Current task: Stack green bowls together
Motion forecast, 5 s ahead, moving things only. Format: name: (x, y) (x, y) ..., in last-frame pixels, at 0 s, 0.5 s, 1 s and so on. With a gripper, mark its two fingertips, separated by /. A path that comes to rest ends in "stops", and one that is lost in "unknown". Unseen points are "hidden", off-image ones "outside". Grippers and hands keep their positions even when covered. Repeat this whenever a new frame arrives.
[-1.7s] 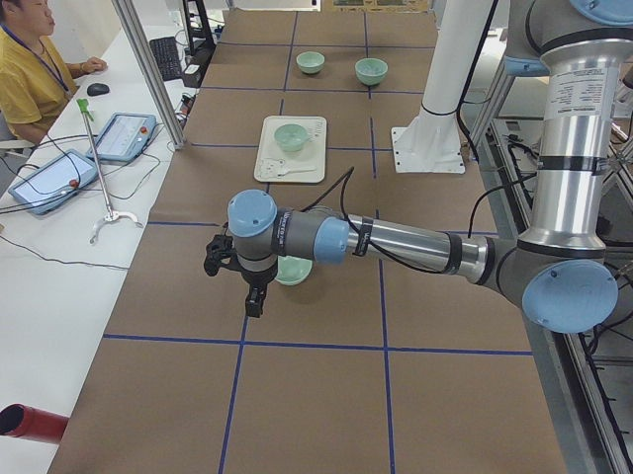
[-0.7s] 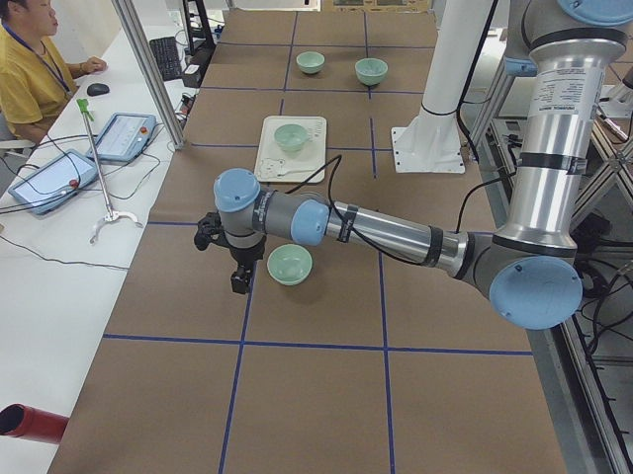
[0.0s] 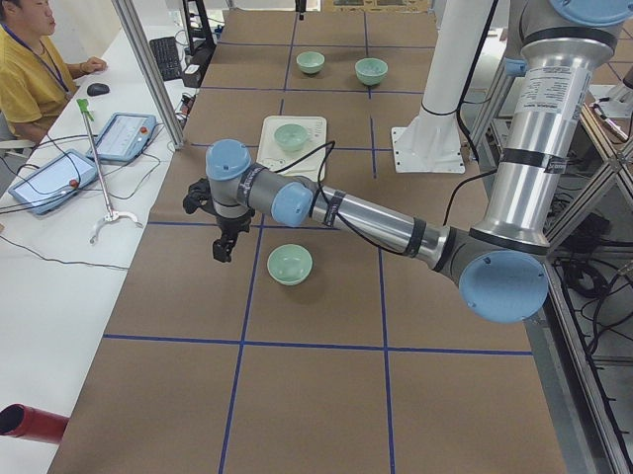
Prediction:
green bowl: (290, 265) (290, 265) (290, 265) (290, 264) (292, 264) (279, 224) (277, 180) (286, 136) stops
left gripper: (221, 261)/(228, 252) (247, 278)/(252, 269) (274, 295)/(277, 286) (289, 299)/(291, 291) (293, 291)/(295, 284) (281, 245)/(283, 239) (279, 196)/(281, 191) (289, 149)/(290, 144) (292, 142)/(293, 138) (293, 144)/(294, 139) (291, 148)/(293, 142)

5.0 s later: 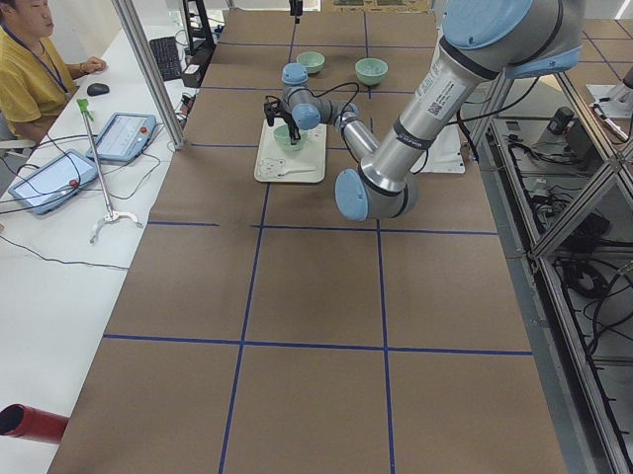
green bowl: (311, 62) (311, 62) (311, 62) (311, 62) (311, 62) (311, 62) (311, 62) (310, 65) (309, 81) (308, 97) (306, 110)
left gripper: (294, 145)/(296, 139) (267, 176)/(271, 169) (239, 207)/(245, 198) (214, 266)/(223, 257) (203, 320)/(213, 309) (208, 331)/(217, 319) (212, 339)/(221, 326) (212, 337)/(221, 324) (213, 334)/(221, 321) (213, 330)/(221, 318) (214, 327)/(222, 315)
right gripper: (297, 24)/(298, 21) (302, 30)/(303, 26) (308, 36)/(309, 32) (311, 43)/(312, 39) (311, 49)/(312, 45) (310, 53)/(311, 49) (309, 56)/(310, 53) (310, 58)/(311, 56) (310, 73)/(310, 71) (310, 88)/(310, 86) (308, 100)/(308, 98)

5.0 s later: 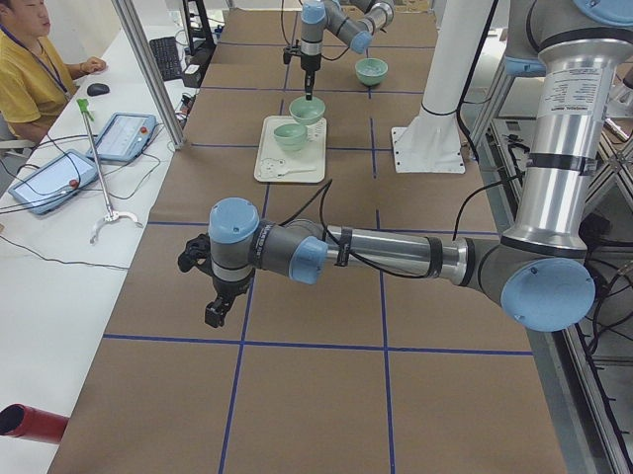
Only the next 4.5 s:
green bowl: (307, 110) (299, 117) (293, 124) (292, 126) stops
left gripper: (214, 327)/(222, 315) (214, 324)/(222, 312) (215, 321)/(223, 309) (221, 326)/(228, 314) (226, 330)/(233, 318) (232, 334)/(239, 322) (239, 332)/(245, 320) (246, 330)/(251, 319) (253, 329)/(257, 317) (252, 327)/(256, 316)
right gripper: (309, 100)/(309, 98) (302, 106)/(302, 104) (295, 112)/(295, 110) (290, 100)/(290, 97) (285, 88)/(286, 84) (280, 76)/(281, 72) outside outside outside outside

